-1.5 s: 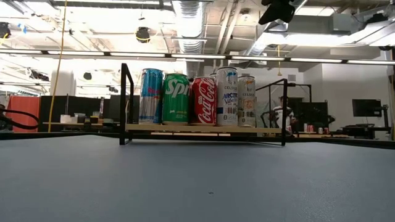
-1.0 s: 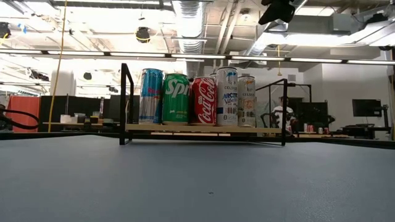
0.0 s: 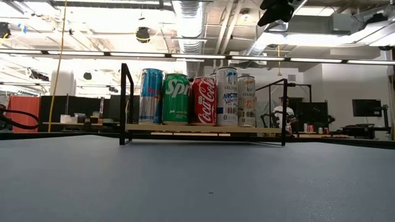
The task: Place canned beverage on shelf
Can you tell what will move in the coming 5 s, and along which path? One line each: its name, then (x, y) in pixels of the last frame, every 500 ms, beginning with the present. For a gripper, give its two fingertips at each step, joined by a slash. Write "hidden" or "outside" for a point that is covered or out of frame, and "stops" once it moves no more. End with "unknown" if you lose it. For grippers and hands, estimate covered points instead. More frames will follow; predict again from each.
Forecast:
white Celsius Tropical Vibe can: hidden hidden hidden hidden (1, 65) (46, 66) (127, 68) (211, 70) (174, 54) (157, 67) (161, 77)
left gripper: outside outside outside outside outside (52, 15)/(96, 16) (99, 22)/(140, 18) (177, 35)/(214, 22) (149, 11)/(192, 9) (134, 20)/(180, 27) (142, 24)/(184, 32)
right gripper: (258, 25)/(260, 7) (258, 25)/(260, 8) (258, 26)/(260, 8) (258, 26)/(260, 9) (258, 26)/(261, 9) (259, 27)/(263, 12) (261, 31)/(266, 18) (264, 35)/(268, 25) (264, 35)/(267, 25) (264, 35)/(267, 25) (260, 33)/(264, 22)

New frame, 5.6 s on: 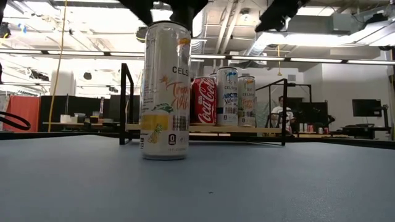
white Celsius Tropical Vibe can: (165, 90) (165, 90) (165, 90) (165, 90) (165, 90) (165, 90) (165, 90) (165, 90) (167, 90) (193, 68) (233, 44)
right gripper: (256, 31)/(260, 18) (255, 9)/(250, 0) (215, 5)/(213, 0) (182, 9)/(176, 0) (158, 4)/(170, 0) (154, 19)/(172, 2) (151, 31)/(171, 15) (156, 43)/(176, 40) (159, 48)/(174, 45) (186, 34)/(195, 30) (228, 21)/(234, 18)

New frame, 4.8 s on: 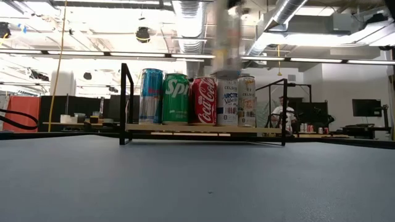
white Celsius Tropical Vibe can: (228, 36) (241, 57) (255, 79) (265, 96) (262, 96) (260, 96) (258, 96) (260, 98) (259, 98) stops
right gripper: (222, 12)/(229, 9) (237, 34)/(242, 32) (251, 56)/(255, 56) (262, 74)/(264, 75) (260, 74)/(262, 76) (259, 74)/(260, 76) (257, 73)/(258, 76) (258, 76)/(259, 80) (258, 75)/(260, 81) (257, 73)/(260, 79) (256, 57)/(260, 59)

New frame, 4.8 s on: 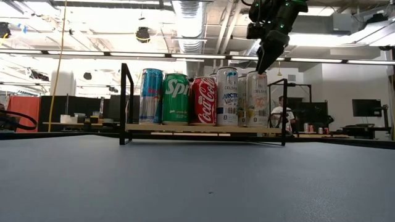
left gripper: outside outside outside outside outside outside outside (88, 15)/(80, 0) (89, 20)/(82, 0) (89, 27)/(84, 0) (88, 37)/(85, 11)
right gripper: (256, 70)/(260, 74) (255, 38)/(259, 36) (254, 18)/(259, 14) outside outside outside outside (312, 42)/(320, 17) (303, 48)/(314, 22) (300, 60)/(308, 36) (299, 68)/(306, 44)

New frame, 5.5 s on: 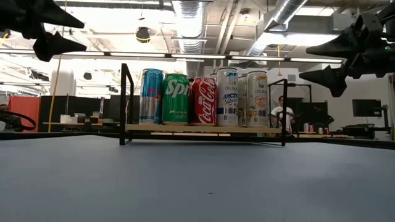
left gripper: (87, 48)/(85, 25) (87, 49)/(85, 27) (87, 49)/(85, 27) (87, 49)/(85, 27) (86, 51)/(84, 30) (83, 60)/(81, 43) (81, 65)/(79, 52) (81, 65)/(79, 52) (81, 65)/(79, 52) (82, 65)/(80, 51) outside
right gripper: (299, 75)/(305, 51) (299, 69)/(312, 49) (299, 71)/(314, 53) (299, 77)/(305, 55) (299, 68)/(305, 53) (299, 66)/(305, 55) (299, 67)/(305, 58) (299, 71)/(305, 62) stops

